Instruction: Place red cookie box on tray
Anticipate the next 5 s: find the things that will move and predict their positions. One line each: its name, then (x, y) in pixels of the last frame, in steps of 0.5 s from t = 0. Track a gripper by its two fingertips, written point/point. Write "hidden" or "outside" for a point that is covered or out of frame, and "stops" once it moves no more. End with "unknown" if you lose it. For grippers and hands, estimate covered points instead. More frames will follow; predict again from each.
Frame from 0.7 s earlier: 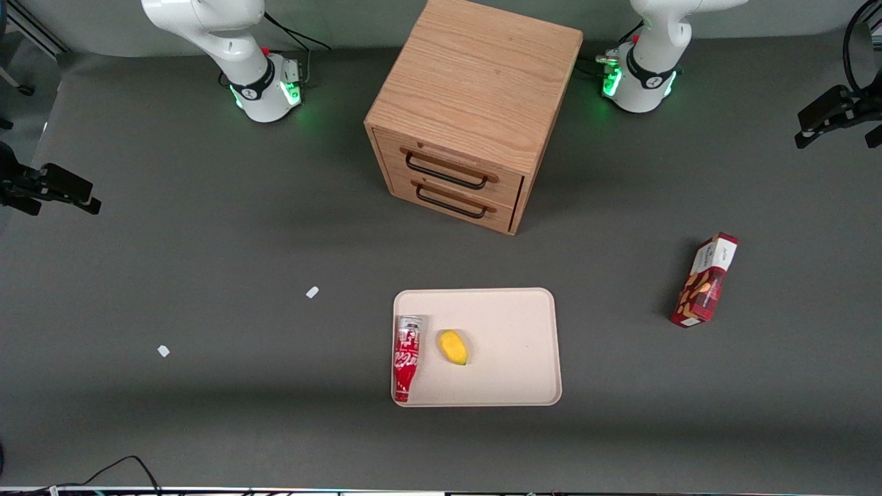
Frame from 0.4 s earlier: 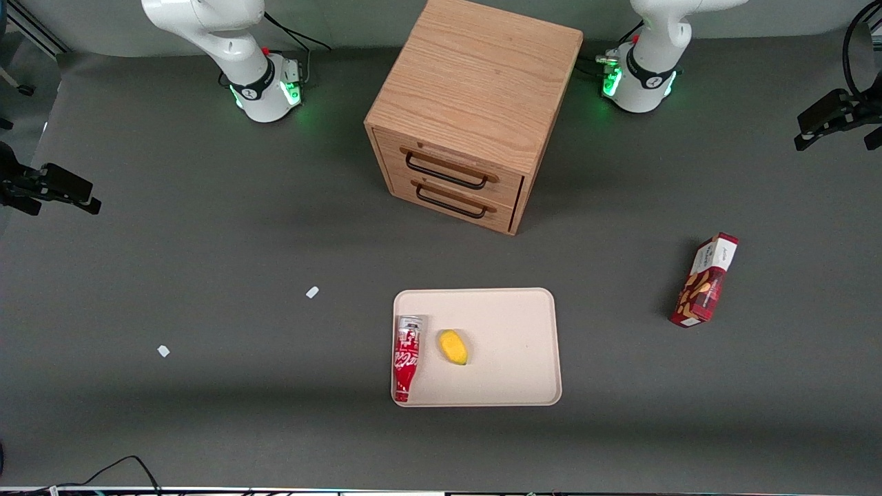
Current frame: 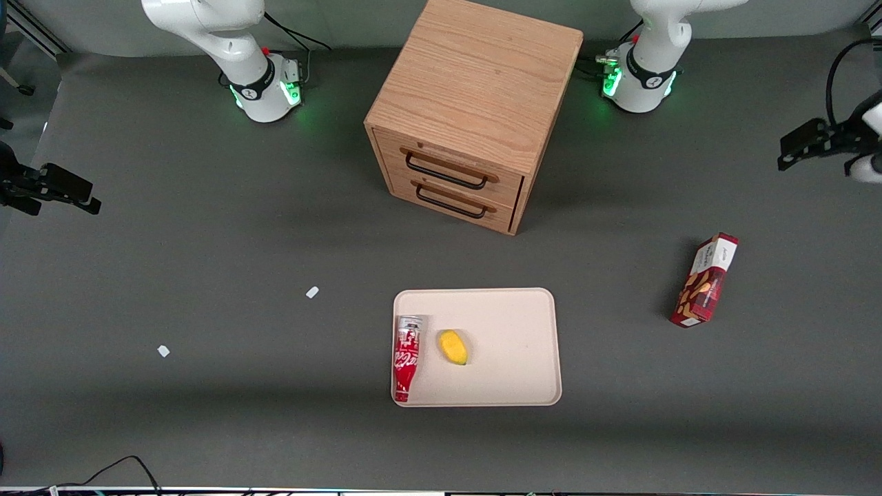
red cookie box: (704, 280) (704, 280) (704, 280) (704, 280) (704, 280) (714, 281) (730, 273) (683, 286) (612, 311) (552, 332) (543, 335)
gripper: (780, 167)/(842, 172) (743, 233)/(795, 247) (710, 270)/(752, 286) (692, 276)/(730, 292) (697, 279)/(711, 285) (706, 281)/(713, 284) (730, 275)/(737, 277) (668, 276)/(676, 276) (574, 312)/(580, 313) (549, 334)/(555, 334) (540, 337)/(546, 336)

